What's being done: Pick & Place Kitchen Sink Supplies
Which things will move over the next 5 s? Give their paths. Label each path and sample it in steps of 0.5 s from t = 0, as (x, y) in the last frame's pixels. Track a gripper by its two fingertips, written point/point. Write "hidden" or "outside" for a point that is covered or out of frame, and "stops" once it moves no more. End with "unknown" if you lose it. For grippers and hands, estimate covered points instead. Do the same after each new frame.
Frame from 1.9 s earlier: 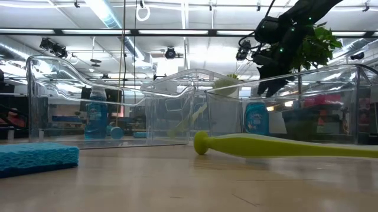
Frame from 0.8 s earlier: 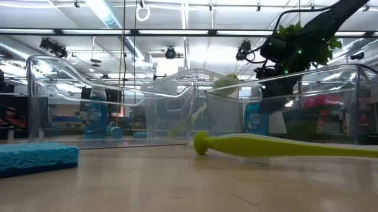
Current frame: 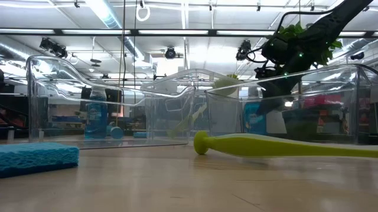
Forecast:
blue dish soap bottle: (255, 112) (252, 108) (240, 62) (224, 35) (196, 16) (177, 9) (171, 10) (164, 11) (155, 14) (152, 21) (152, 23)
robot's right gripper: (258, 114)/(259, 114) (255, 103)/(256, 104) (243, 60)/(244, 61) (231, 24)/(232, 26) (205, 12)/(206, 15) (190, 1)/(191, 5) outside/(185, 3) (171, 3)/(172, 7) (167, 6)/(168, 9) (163, 14)/(164, 17) (164, 16)/(164, 19)

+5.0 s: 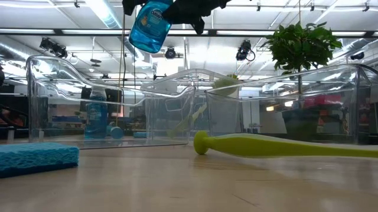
blue dish soap bottle: (152, 23) (152, 24) (152, 25) (152, 24) (152, 23) (151, 22) (149, 24) (138, 20) (121, 16) (109, 13) (102, 12)
robot's right gripper: (164, 16)/(164, 19) (163, 13)/(163, 16) (165, 17)/(165, 20) (165, 17)/(165, 20) (165, 17)/(165, 20) (164, 15)/(165, 21) (164, 7)/(167, 23) outside/(191, 12) outside/(199, 0) outside outside

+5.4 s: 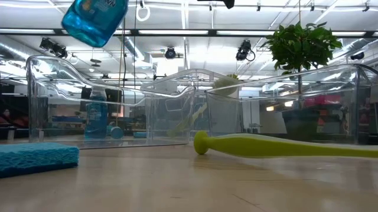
blue dish soap bottle: (98, 12) (96, 23) (89, 36) (92, 48) (96, 63) (101, 80) (105, 94) (100, 95) (82, 92) stops
robot's left gripper: outside outside (125, 7)/outside (125, 17)/(129, 11) (127, 29)/(132, 25) (130, 50)/(137, 48) (133, 55)/(142, 52) (133, 59)/(143, 56) (135, 54)/(148, 49) (138, 25)/(147, 18) (131, 5)/outside

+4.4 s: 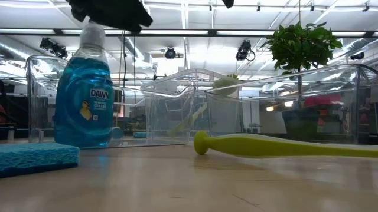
robot's left gripper: (140, 30)/(150, 23) (133, 5)/outside (129, 12)/(136, 5) (111, 39)/(117, 35) (104, 54)/(113, 51) (109, 69)/(116, 66) (106, 69)/(116, 65) (95, 73)/(108, 70) (96, 81)/(108, 79) (95, 87)/(107, 87) (94, 89)/(106, 89)

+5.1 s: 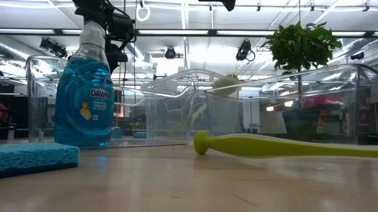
blue dish soap bottle: hidden hidden hidden hidden hidden hidden (122, 70) (138, 43) (138, 35) (142, 55) (141, 81)
robot's left gripper: (94, 89)/(106, 89) (94, 89)/(106, 89) (94, 89)/(106, 89) (94, 89)/(105, 89) (95, 91)/(104, 91) (96, 88)/(102, 88) (120, 51)/(125, 48) (130, 23)/(134, 17) (136, 11)/(131, 5) (146, 31)/(137, 26) (151, 56)/(142, 52)

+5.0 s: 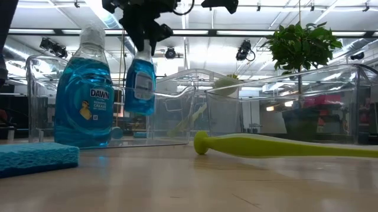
blue dish soap bottle: (141, 81) (143, 85) (146, 94) (145, 100) (145, 106) stops
robot's left gripper: (151, 56)/(142, 52) (153, 59)/(144, 55) (156, 67)/(148, 64) (154, 74)/(145, 69) (152, 74)/(143, 69) (149, 70)/(139, 65) (164, 33)/(158, 27) outside outside (148, 11)/(150, 5) (132, 39)/(137, 37)
robot's right gripper: outside/(202, 5) outside/(202, 5) outside/(202, 5) outside/(201, 4) outside/(201, 4) outside/(201, 4) outside/(207, 6) outside outside stops

